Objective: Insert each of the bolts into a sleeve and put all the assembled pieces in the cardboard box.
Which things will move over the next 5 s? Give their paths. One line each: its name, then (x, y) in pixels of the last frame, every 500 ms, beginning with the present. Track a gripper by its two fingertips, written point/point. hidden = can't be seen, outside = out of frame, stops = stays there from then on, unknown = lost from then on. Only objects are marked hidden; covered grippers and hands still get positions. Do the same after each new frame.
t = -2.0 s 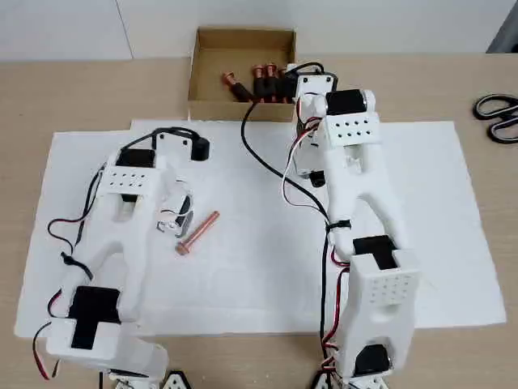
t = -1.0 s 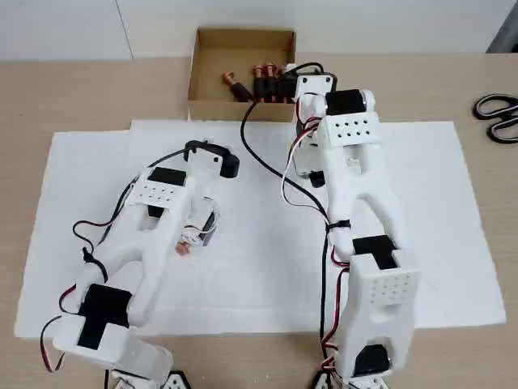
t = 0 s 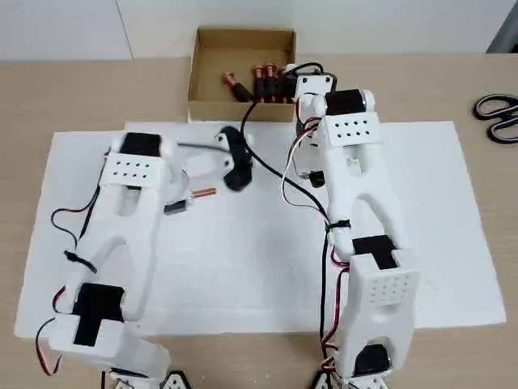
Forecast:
copper bolt: (191, 194) (197, 191) (197, 199) (197, 199) (197, 199) (197, 199) (198, 203) (199, 207) (199, 211) (196, 162) (201, 132)
left gripper: (180, 190)/(180, 204) (183, 186)/(183, 200) (180, 173)/(180, 190) (158, 177)/(171, 174) (170, 198)/(185, 187) (175, 205)/(187, 193) (177, 206)/(189, 194) (179, 206)/(192, 197) (181, 207)/(195, 199) (184, 153)/(197, 147) (191, 121)/(206, 118)
right gripper: (307, 176)/(325, 173) (307, 176)/(325, 173) (307, 176)/(325, 173) (307, 176)/(325, 173) (307, 179)/(325, 176) (308, 180)/(325, 177) (308, 180)/(325, 177) (308, 180)/(325, 177) (308, 180)/(325, 177) (323, 153)/(342, 150) (330, 158)/(350, 155)

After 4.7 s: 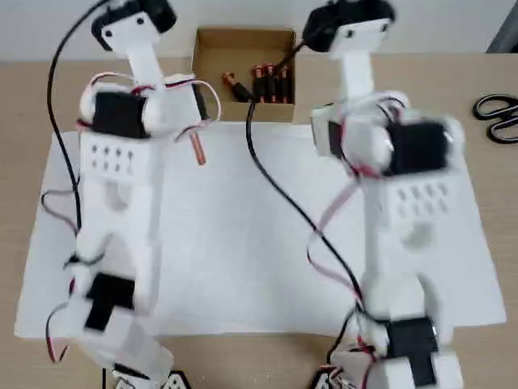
copper bolt: (195, 142) (205, 125) (222, 115) (232, 114) (243, 124) (257, 140) (271, 156) (276, 162) (275, 161) (275, 164) (279, 178)
black sleeve: hidden (343, 181) (314, 190) (294, 198) (294, 201) (293, 204) (293, 207) stops
left gripper: (185, 131)/(198, 126) (196, 115)/(212, 112) (213, 105)/(230, 104) (224, 105)/(240, 103) (235, 115)/(251, 113) (250, 130)/(266, 128) (264, 145)/(281, 144) (270, 151)/(287, 149) (268, 150)/(286, 149) (267, 153)/(285, 152) (272, 168)/(289, 168)
right gripper: (329, 142)/(348, 139) (332, 169)/(352, 165) (304, 191)/(323, 184) (285, 198)/(303, 191) (285, 201)/(303, 194) (284, 205)/(302, 197) (284, 209)/(301, 201) stops

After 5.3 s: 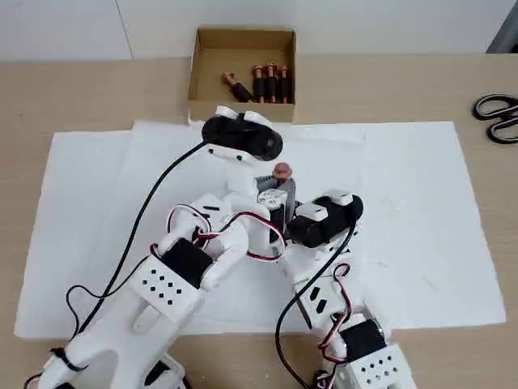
copper bolt: (282, 187) (281, 201) (284, 211) (289, 212) (281, 148) (260, 84) (235, 69) (220, 83) (216, 90) stops
black sleeve: (290, 211) (286, 212) (287, 214) (290, 214) (282, 151) (261, 88) (247, 66) hidden hidden hidden (222, 99)
left gripper: (274, 177)/(291, 177) (272, 191)/(288, 192) (274, 193)/(300, 202) (215, 176)/(269, 175) (174, 170)/(229, 161) (166, 176)/(221, 167) (165, 181)/(219, 172) (165, 181)/(219, 172) (165, 182)/(219, 173) (162, 178)/(216, 169) (142, 172)/(202, 166)
right gripper: (282, 212)/(299, 204) (278, 214)/(295, 206) (279, 215)/(297, 207) (281, 213)/(300, 207) (274, 150)/(291, 144) (253, 86)/(270, 81) (228, 69)/(245, 65) (213, 83)/(231, 78) (212, 84)/(235, 77) (236, 53)/(267, 45) (299, 12)/(337, 7)

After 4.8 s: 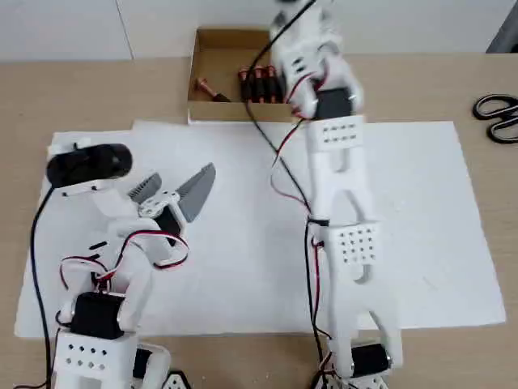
left gripper: (157, 173)/(212, 163) (121, 172)/(186, 171) (120, 181)/(184, 180) (129, 187)/(190, 186) (138, 192)/(195, 192) (146, 199)/(200, 199) (150, 209)/(202, 211) (154, 215)/(202, 219) stops
right gripper: (275, 20)/(306, 12) (336, 0)/(384, 0) (426, 16)/(496, 11) (406, 92)/(469, 94) (387, 167)/(441, 176) (369, 232)/(414, 246) (361, 246)/(401, 257) stops

